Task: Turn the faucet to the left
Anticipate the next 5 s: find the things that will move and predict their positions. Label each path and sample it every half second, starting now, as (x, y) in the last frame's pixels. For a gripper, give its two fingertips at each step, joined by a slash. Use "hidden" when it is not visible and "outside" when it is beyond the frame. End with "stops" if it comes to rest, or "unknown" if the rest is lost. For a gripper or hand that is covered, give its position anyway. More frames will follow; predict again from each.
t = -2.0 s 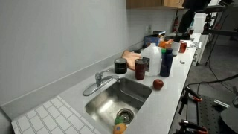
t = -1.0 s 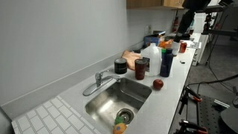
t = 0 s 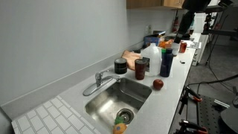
chrome faucet spout: (110, 79) (110, 79) (110, 79) (110, 79) (110, 79) (110, 79) (110, 79) (110, 79) (110, 79) (109, 79) (104, 82)
gripper: (178, 37)/(176, 42) (167, 43)/(164, 49) (166, 43)/(162, 49) (147, 51)/(142, 57) (136, 60)/(131, 67) (127, 65)/(123, 72) (127, 66)/(123, 73) (129, 65)/(126, 73) (122, 68)/(119, 76) (119, 70)/(115, 78) (114, 77)/(110, 85)

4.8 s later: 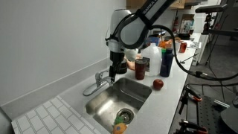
chrome faucet spout: (106, 81) (99, 83) (93, 83) (87, 83) (84, 82) (81, 81) stops
gripper: (117, 73)/(113, 81) (110, 80)/(105, 89) (101, 84)/(96, 93) (93, 87)/(87, 96) (87, 87)/(81, 96) (83, 85)/(78, 94) (84, 84)/(80, 94) (88, 76)/(84, 85) (96, 61)/(90, 68) (106, 52)/(99, 58) (114, 45)/(105, 52)

